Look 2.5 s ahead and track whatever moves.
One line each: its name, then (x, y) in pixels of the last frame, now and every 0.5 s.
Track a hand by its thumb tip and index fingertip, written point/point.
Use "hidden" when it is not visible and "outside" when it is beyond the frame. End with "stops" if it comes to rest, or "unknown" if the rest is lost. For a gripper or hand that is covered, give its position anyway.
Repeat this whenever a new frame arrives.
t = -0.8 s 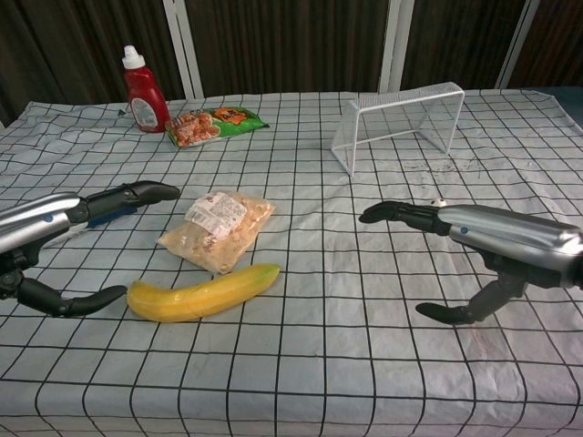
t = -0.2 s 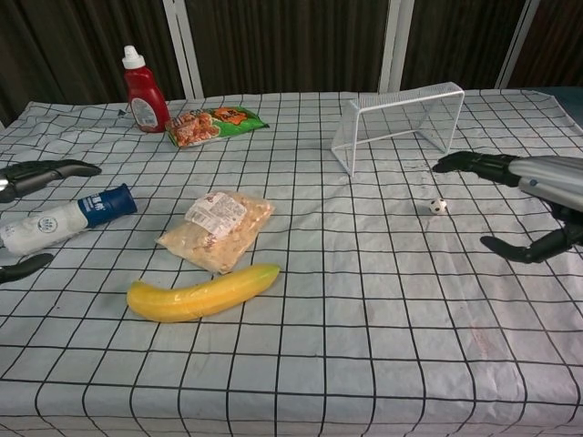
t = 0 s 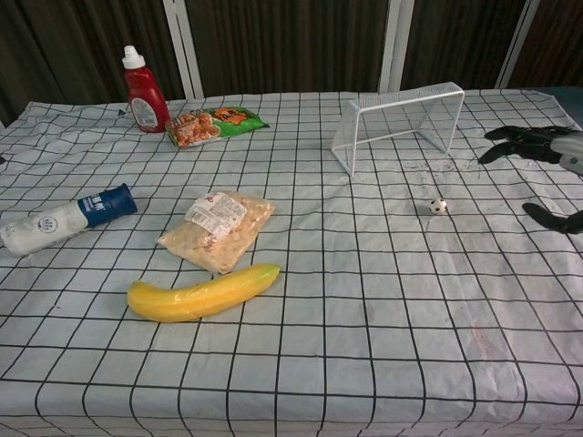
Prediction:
small soccer ball: (438, 207) (438, 207) (438, 207) (418, 191) (373, 157) (359, 150)
right robot hand: (523, 207)/(478, 162) (506, 210)/(485, 205) (487, 214)/(477, 228) (465, 213)/(445, 194) (459, 171)/(442, 99) outside

